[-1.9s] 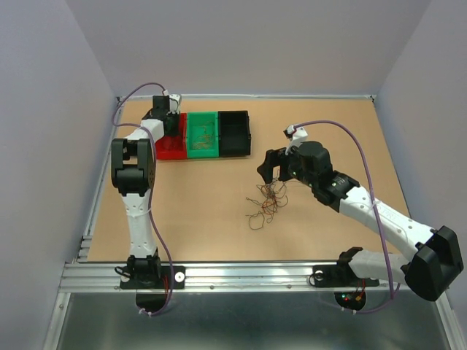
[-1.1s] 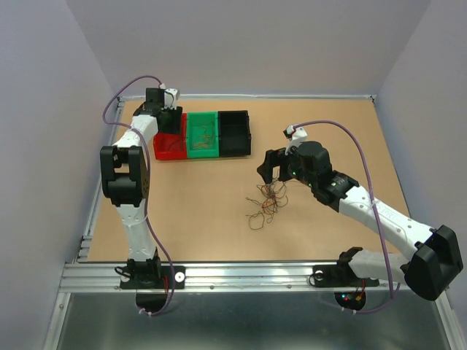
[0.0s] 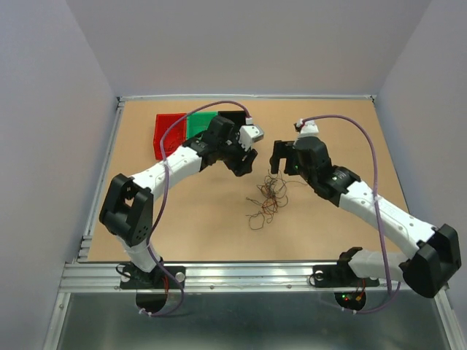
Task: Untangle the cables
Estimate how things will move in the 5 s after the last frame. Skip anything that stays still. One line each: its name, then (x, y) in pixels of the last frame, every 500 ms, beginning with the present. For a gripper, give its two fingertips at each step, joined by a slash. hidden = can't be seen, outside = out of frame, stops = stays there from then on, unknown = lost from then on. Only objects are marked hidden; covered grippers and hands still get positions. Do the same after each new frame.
thin black cable: (266, 203) (266, 203) (266, 202) (266, 201) (267, 201) (267, 201) (267, 200) (267, 197) (264, 192) (256, 188) (241, 172)
robot's left gripper: (242, 158)/(250, 170) (250, 184)/(253, 202) (254, 192)/(255, 208) (256, 197)/(256, 197) (252, 185)/(252, 185) (249, 175)/(252, 189) (252, 194)/(254, 210) (254, 194)/(254, 194) (251, 178)/(251, 178) (244, 174)/(244, 174) (227, 155)/(227, 155)
robot's right gripper: (272, 158)/(296, 157) (286, 148)/(311, 149) (286, 146)/(311, 147) (287, 147)/(311, 148) (274, 154)/(297, 152) (258, 168)/(279, 163) (301, 145)/(324, 148) (303, 143)/(327, 147) (275, 158)/(298, 158) (247, 172)/(268, 169) (261, 162)/(282, 165)

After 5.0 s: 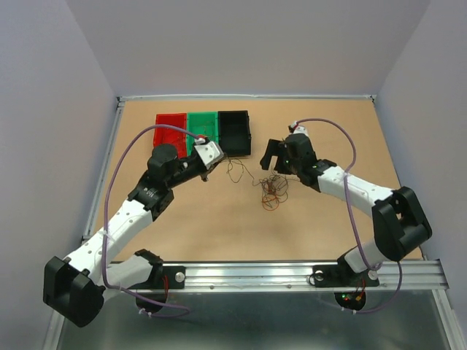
thin black cable: (241, 172) (239, 171) (232, 163) (222, 146) (181, 58) (70, 84) (101, 66) (119, 59) (136, 53) (152, 90) (161, 104)
robot's left gripper: (227, 155)/(227, 155) (224, 153)/(224, 153) (213, 143)/(213, 143) (210, 130)/(210, 130) (128, 37)/(128, 37) (10, 55)/(10, 55) (63, 53)/(63, 53) (63, 52)/(63, 52) (101, 41)/(101, 41) (122, 83)/(122, 83) (139, 99)/(139, 99)
robot's right gripper: (261, 162)/(282, 165) (256, 161)/(274, 158) (249, 171)/(262, 162) (232, 192)/(244, 178) (233, 183)/(246, 176) (275, 159)/(288, 162) (281, 151)/(301, 157) stops

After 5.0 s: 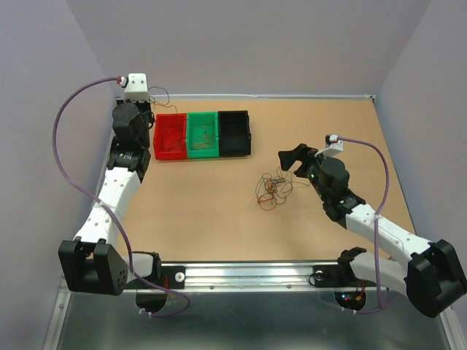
thin black cable: (161, 104) (169, 121) (174, 131) (171, 137) stops
robot's left gripper: (138, 98)/(138, 98) (150, 116)/(150, 116) (169, 143)/(169, 143) (168, 147)/(173, 147) (162, 134)/(171, 134) (170, 133)/(177, 134) (176, 134)/(179, 135) (172, 135)/(172, 135) (168, 145)/(170, 145) (163, 118)/(181, 123) (251, 161)/(259, 175)
robot's right gripper: (280, 151)/(300, 155) (280, 151)/(300, 155) (281, 150)/(300, 154) (281, 150)/(301, 154) (281, 150)/(300, 154) (280, 150)/(300, 154) (280, 150)/(300, 154) (280, 150)/(300, 154) (279, 152)/(299, 155) (281, 156)/(302, 163) (306, 140)/(325, 153)

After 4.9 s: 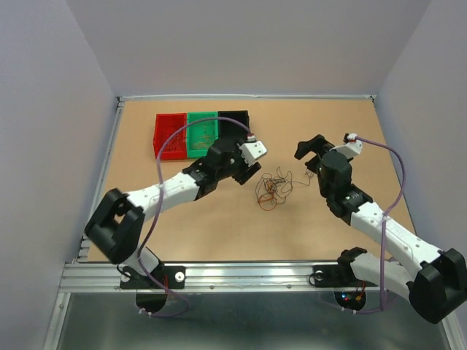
tangled bundle of thin cables: (274, 190) (274, 190) (263, 190) (240, 179) (239, 181) (243, 189) (250, 192) (262, 190) (270, 189) stops
thin grey cable: (274, 187) (274, 187) (256, 184) (241, 171) (242, 163) (249, 148) (194, 99) (162, 112) (208, 152) (231, 173) (232, 173)
robot's left gripper: (245, 156)/(254, 170) (261, 173)/(264, 178) (245, 171)/(245, 171) (240, 157)/(240, 157) (240, 158)/(240, 158) (245, 118)/(245, 118) (200, 54)/(200, 54) (95, 59)/(95, 59) (210, 118)/(210, 118) (219, 143)/(219, 143) (220, 143)/(220, 143)
robot's right gripper: (301, 142)/(321, 154) (312, 140)/(330, 153) (298, 143)/(319, 152) (254, 174)/(270, 174) (236, 181)/(250, 168) (237, 178)/(251, 161) (244, 171)/(249, 168) (271, 163)/(277, 164) (268, 153)/(289, 155) (266, 153)/(287, 154) (251, 166)/(270, 160)

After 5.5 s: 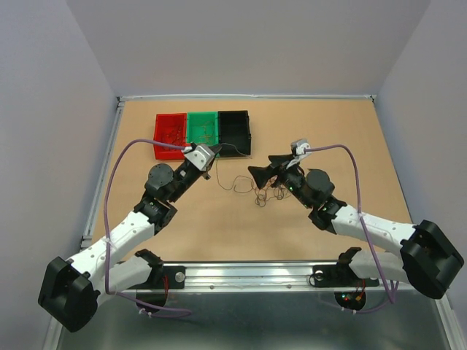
thin grey cable: (233, 172) (235, 172) (233, 171) (241, 168) (249, 165) (251, 166) (250, 169) (248, 173) (246, 177) (246, 184) (242, 185)
robot's left gripper: (221, 145)/(221, 145) (225, 151)/(225, 151) (225, 153)/(225, 153) (206, 131)/(206, 131) (237, 149)/(237, 149) (247, 160)/(247, 160) (246, 161)/(246, 161) (245, 164)/(245, 164) (245, 167)/(245, 167) (245, 168)/(245, 168) (222, 141)/(230, 152)
robot's right gripper: (248, 167)/(266, 157) (234, 189)/(247, 172) (220, 195)/(231, 179) (218, 182)/(218, 182) (236, 172)/(236, 172) (257, 157)/(257, 157) (257, 161)/(257, 161) (251, 165)/(252, 164) (248, 169)/(252, 165) (245, 174)/(246, 174) (245, 173)/(245, 173)

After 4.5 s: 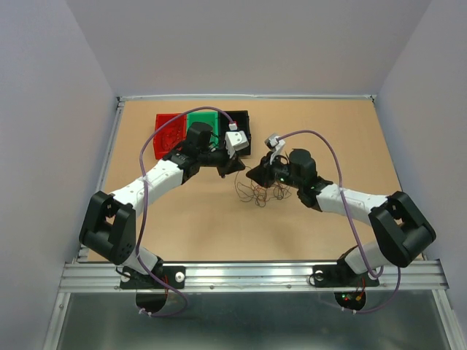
thin black cable: (171, 137) hidden (171, 137) (171, 137) (171, 137) (171, 137) (175, 138) (180, 139) hidden (193, 145) (193, 145)
thin grey cable: (246, 184) (242, 185) (229, 116) (223, 110) (225, 101) (228, 107) hidden hidden hidden (260, 153) (260, 153)
red bin: (170, 136) (170, 136) (170, 136) (170, 136) (170, 136) (170, 136) (174, 137) (180, 139) (188, 143) (193, 144) (193, 144)
green bin: (202, 135) (202, 135) (202, 135) (202, 135) (202, 135) (202, 135) (206, 135) (212, 136) (220, 144) (225, 147) (225, 147)
black bin: (234, 133) (234, 133) (234, 133) (234, 133) (234, 133) (234, 133) (238, 133) (243, 135) (252, 145) (258, 151) (258, 151)
robot's left gripper: (245, 168)/(245, 168) (222, 141)/(230, 152) (188, 125)/(202, 133) (182, 120)/(198, 127) (182, 121)/(197, 128) (183, 123)/(198, 130) (183, 124)/(198, 130) (183, 125)/(198, 131) (184, 125)/(202, 133) (249, 157)/(258, 180) (260, 188)/(260, 188)
robot's right gripper: (245, 174)/(246, 174) (245, 173)/(245, 173) (232, 89)/(232, 89) (224, 86)/(224, 86) (228, 79)/(228, 79) (232, 66)/(232, 66) (240, 132)/(240, 132) (241, 144)/(241, 144) (248, 154)/(262, 151) (271, 145)/(296, 147) (292, 143)/(315, 150)

